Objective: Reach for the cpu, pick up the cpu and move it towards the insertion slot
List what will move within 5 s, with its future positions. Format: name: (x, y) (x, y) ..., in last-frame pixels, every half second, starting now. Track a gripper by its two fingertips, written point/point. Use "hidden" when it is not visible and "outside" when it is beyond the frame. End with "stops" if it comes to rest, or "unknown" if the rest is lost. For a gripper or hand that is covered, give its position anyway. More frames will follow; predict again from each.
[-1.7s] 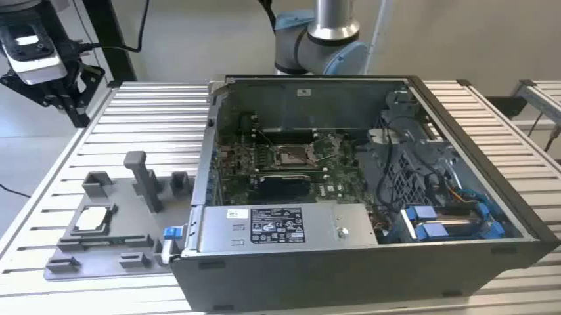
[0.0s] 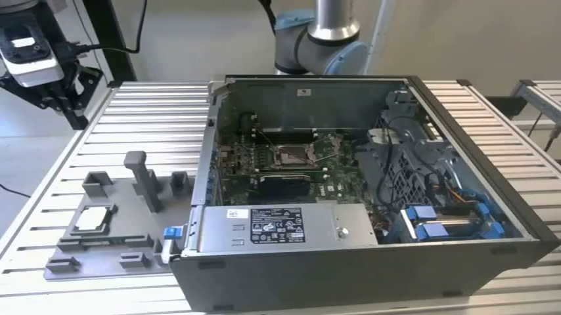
black two-finger gripper: (77, 129)/(82, 128) (72, 134)/(77, 133) (66, 139)/(71, 138) (60, 144)/(66, 144) (56, 144)/(69, 143) (46, 144)/(77, 142) (45, 144)/(78, 142) (44, 144)/(80, 142) (42, 144)/(82, 143) (43, 148)/(83, 146) (45, 152)/(85, 151)

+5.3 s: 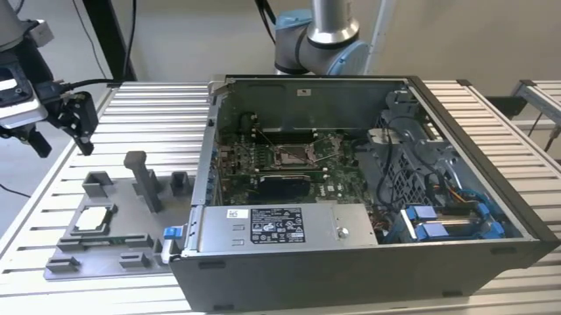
black two-finger gripper: (47, 155)/(86, 153) (49, 160)/(88, 158) (52, 164)/(89, 163) (54, 169)/(91, 166) (56, 174)/(92, 171) (57, 180)/(94, 177) (59, 186)/(96, 183) (59, 189)/(96, 187) (61, 193)/(97, 190) (63, 196)/(99, 193) (65, 200)/(101, 197)

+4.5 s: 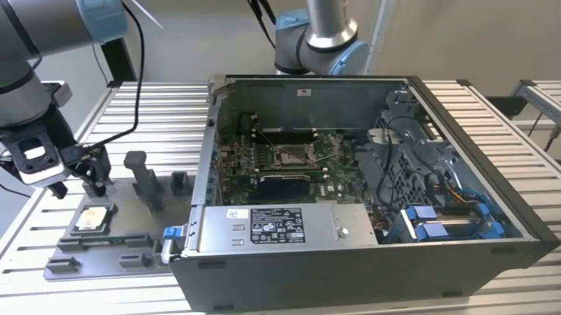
black two-finger gripper: (63, 196)/(99, 193) (65, 200)/(101, 197) (68, 203)/(103, 201) (70, 207)/(105, 204) (72, 211)/(106, 208) (74, 214)/(108, 212) (75, 217)/(108, 214) stops

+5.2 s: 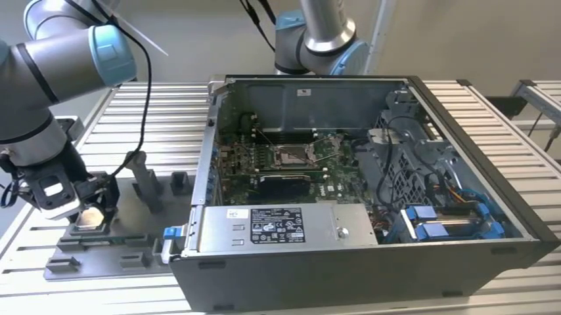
square silver CPU chip: (92, 218) (92, 218) (92, 218) (92, 218) (92, 218) (92, 218) (87, 212) (81, 205) (76, 199) (74, 197) (73, 195)
black two-finger gripper: (75, 220)/(109, 217) (75, 220)/(109, 217) (77, 220)/(108, 218) (78, 220)/(106, 219) (79, 220)/(105, 219) (79, 220)/(105, 219) (74, 215)/(101, 213) (68, 208)/(96, 207) (63, 202)/(92, 201) (62, 200)/(91, 198) (61, 198)/(90, 197)

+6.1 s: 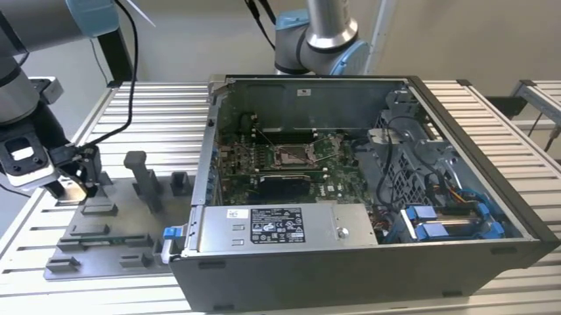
square silver CPU chip: (72, 192) (68, 187) (64, 182) (57, 173) (49, 164) (40, 156) (34, 150) (30, 146) (29, 145) (35, 145) (51, 144)
black two-finger gripper: (60, 195)/(89, 193) (56, 191)/(85, 189) (51, 185)/(81, 184) (44, 176)/(75, 174) (35, 167)/(68, 165) (26, 158)/(60, 157) (19, 151)/(54, 150) (15, 147)/(51, 146) (14, 146)/(50, 145) (20, 146)/(56, 145) (36, 146)/(71, 144)

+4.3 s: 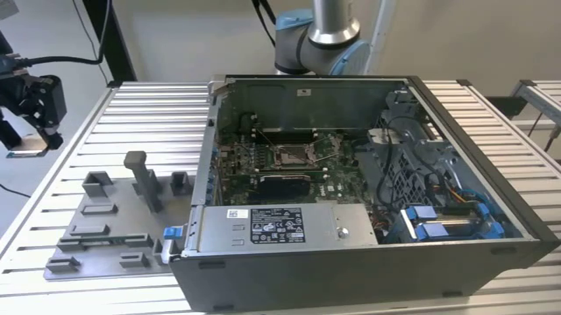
square silver CPU chip: (29, 145) (45, 145) (60, 144) (70, 143) (75, 142) (73, 139) (74, 138) (78, 138) (82, 138) (89, 138) (97, 138)
black two-finger gripper: (14, 146)/(50, 145) (30, 146)/(65, 145) (45, 146)/(80, 144) (55, 145)/(89, 143) (60, 144)/(94, 142) (58, 140)/(92, 139) (59, 140)/(93, 138) (63, 140)/(97, 139) (67, 141)/(101, 139) (74, 141)/(108, 139) (81, 140)/(115, 139)

